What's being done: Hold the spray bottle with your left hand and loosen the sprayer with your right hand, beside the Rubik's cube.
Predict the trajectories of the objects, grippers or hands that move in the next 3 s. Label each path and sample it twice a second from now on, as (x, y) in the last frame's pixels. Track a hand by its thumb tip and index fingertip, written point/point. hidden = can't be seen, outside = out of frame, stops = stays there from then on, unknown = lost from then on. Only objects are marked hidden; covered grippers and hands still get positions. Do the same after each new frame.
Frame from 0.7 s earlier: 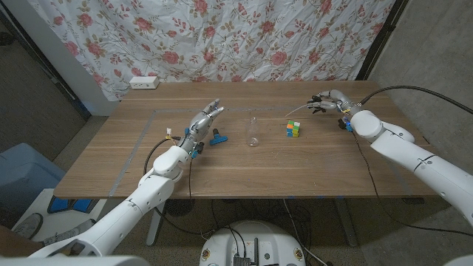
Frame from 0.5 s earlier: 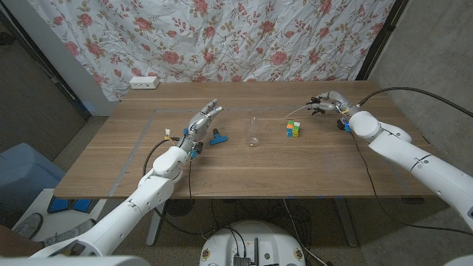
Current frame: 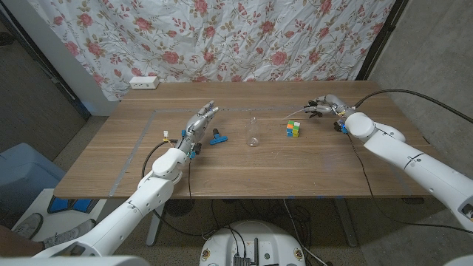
black sprayer with dip tube: (312, 109) (311, 110) (306, 115) (301, 120) stops
left robot hand: (218, 108)/(214, 101) (216, 109)/(212, 103) (214, 110)/(211, 104) (214, 110)/(210, 106) (212, 110)/(209, 105) (210, 107)/(207, 104) (208, 106)/(205, 102)
right robot hand: (304, 109)/(310, 102) (303, 111)/(308, 104) (301, 112)/(306, 104) (299, 112)/(305, 103) (300, 109)/(306, 99) (302, 104)/(310, 95) (304, 99)/(312, 92)

